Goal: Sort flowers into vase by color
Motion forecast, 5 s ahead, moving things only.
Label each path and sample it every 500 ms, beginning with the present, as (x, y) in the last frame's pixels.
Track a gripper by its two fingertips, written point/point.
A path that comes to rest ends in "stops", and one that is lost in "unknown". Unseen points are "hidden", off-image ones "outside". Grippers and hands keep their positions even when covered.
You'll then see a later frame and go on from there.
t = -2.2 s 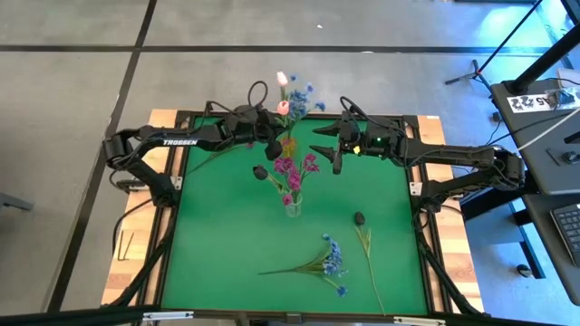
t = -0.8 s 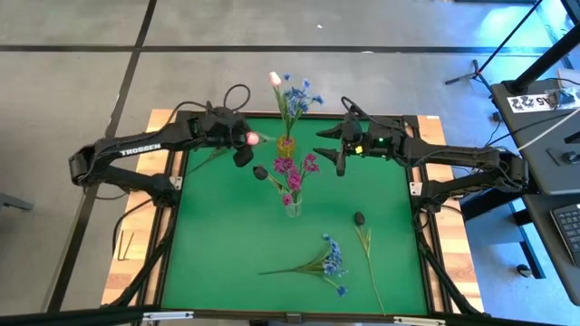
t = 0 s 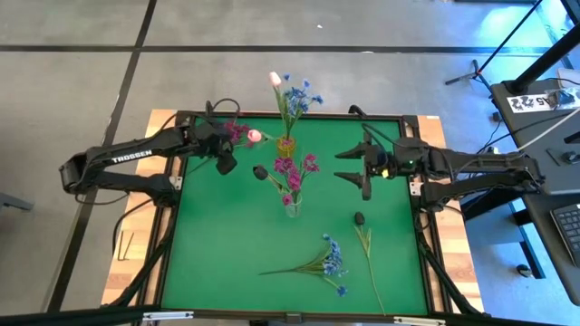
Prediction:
black tulip: (368, 254) (368, 254) (368, 254) (368, 254) (368, 254) (369, 256) (370, 257) (369, 257) (366, 249) (356, 224) (338, 189)
robot's left gripper: (225, 144)/(232, 154) (226, 155)/(233, 164) (235, 162)/(241, 171) (235, 163)/(242, 173) (239, 169)/(245, 180) stops
robot's right gripper: (334, 173)/(335, 157) (340, 187)/(341, 172) (356, 215)/(361, 205) (363, 243)/(371, 233) (358, 254)/(368, 246) (360, 256)/(370, 247) (364, 252)/(375, 244) (367, 253)/(376, 247) (369, 246)/(369, 245) (355, 215)/(355, 215) (334, 188)/(335, 188)

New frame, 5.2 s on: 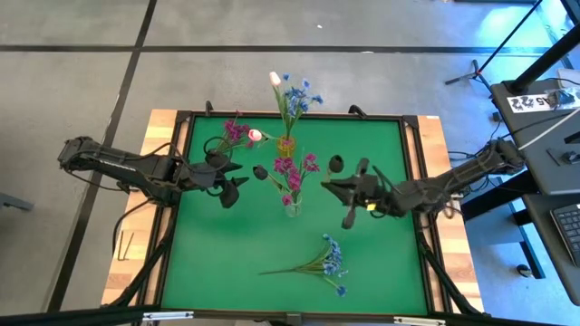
black tulip: (331, 175) (319, 171) (303, 181) (301, 192) (301, 195) (300, 195) (293, 196) (284, 197) (279, 197) stops
purple flower bunch: (227, 142) (227, 142) (227, 142) (227, 142) (227, 142) (227, 142) (227, 142) (227, 142) (227, 143) (223, 139) (218, 117)
robot's left gripper: (243, 168)/(248, 179) (242, 168)/(248, 179) (242, 168)/(248, 179) (242, 168)/(248, 179) (235, 155)/(243, 165) (223, 143)/(233, 149) (220, 148)/(230, 154) (212, 149)/(221, 156) (212, 154)/(219, 159) (216, 156)/(216, 156) (214, 138)/(214, 139)
robot's right gripper: (323, 182)/(323, 182) (310, 177)/(311, 176) (298, 185)/(299, 185) (301, 193)/(305, 181) (319, 194)/(324, 176) (329, 186)/(335, 169) (330, 180)/(338, 163) stops

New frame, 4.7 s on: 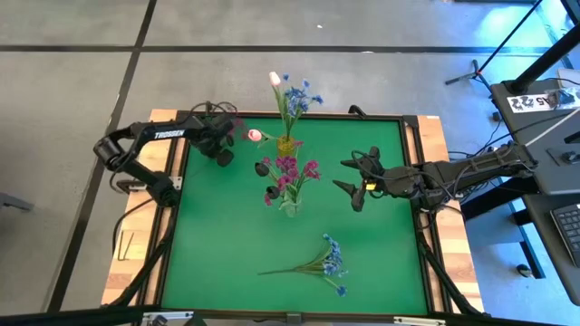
purple flower bunch: (220, 137) (216, 103) (226, 103) (244, 110) (259, 111) (275, 120) (279, 122) (283, 123) (287, 124) (287, 124) (293, 131)
robot's left gripper: (213, 153)/(214, 154) (214, 129)/(215, 129) (225, 127)/(225, 127) (246, 146)/(245, 147) (268, 152)/(268, 153) (280, 158)/(279, 159) (280, 159)/(279, 160) (277, 153)/(277, 154) (289, 160)/(289, 161) stops
robot's right gripper: (333, 181)/(341, 163) (333, 181)/(341, 163) (329, 181)/(335, 161) (319, 180)/(321, 158) (312, 159)/(314, 138) (278, 166)/(280, 144) (280, 170)/(281, 152) (284, 172)/(284, 156) (282, 172)/(282, 156) (282, 168)/(282, 160) (282, 168)/(282, 167)

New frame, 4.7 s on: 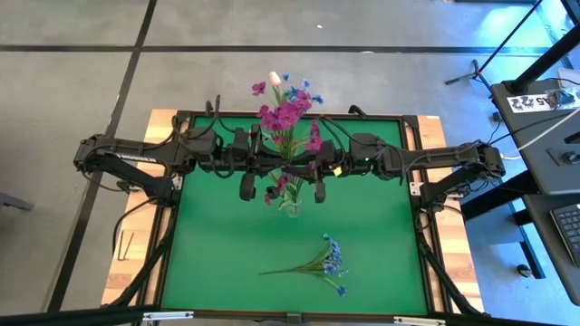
purple flower bunch: (286, 124) (297, 135) (307, 146) (325, 156) (340, 164) (329, 169) (315, 169) (313, 168) (310, 170) (303, 172) (296, 174)
robot's left gripper: (289, 160)/(288, 162) (288, 159)/(288, 164) (271, 149)/(269, 159) (247, 151)/(246, 160) (250, 155)/(250, 164) (251, 167)/(250, 176) stops
robot's right gripper: (282, 167)/(282, 162) (285, 168)/(285, 165) (306, 165)/(306, 163) (316, 187)/(316, 185) (324, 193)/(323, 191) (310, 198)/(310, 196) (301, 188)/(301, 187) (300, 189)/(300, 188) (300, 190)/(300, 188) (293, 191)/(293, 189) (293, 193)/(293, 191)

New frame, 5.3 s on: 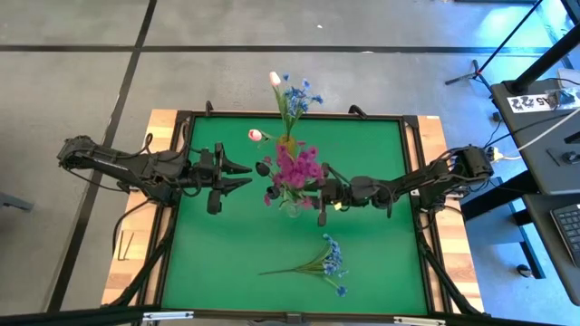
purple flower bunch: (297, 174) (297, 182) (297, 186) stops
robot's left gripper: (251, 172)/(251, 180) (251, 172)/(251, 180) (251, 172)/(251, 180) (251, 171)/(251, 179) (249, 169)/(248, 178) (237, 191)/(234, 201) (261, 237)/(259, 246) (279, 262)/(277, 270) (281, 264)/(280, 275) (281, 263)/(279, 277) (276, 256)/(275, 266)
robot's right gripper: (294, 194)/(294, 189) (293, 200)/(295, 186) (298, 201)/(299, 186) (313, 201)/(314, 186) (325, 196)/(327, 181) (333, 199)/(335, 183) stops

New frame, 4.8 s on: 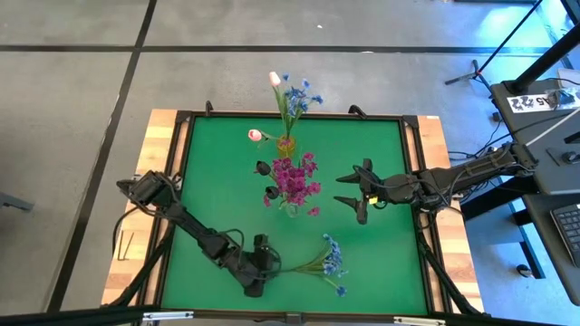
blue flower bunch: (318, 265) (318, 264) (317, 258) (314, 261) (314, 261) (314, 261) (314, 261) (314, 260) (314, 253) (315, 259) (301, 259)
robot's left gripper: (278, 262)/(276, 275) (275, 257)/(275, 262) (275, 258)/(275, 258) (270, 258)/(270, 258) (277, 269)/(277, 269) (284, 264)/(283, 268) (288, 251)/(286, 264) (287, 251)/(286, 264) (286, 254)/(286, 255) (285, 259)/(285, 259) (266, 259)/(266, 259)

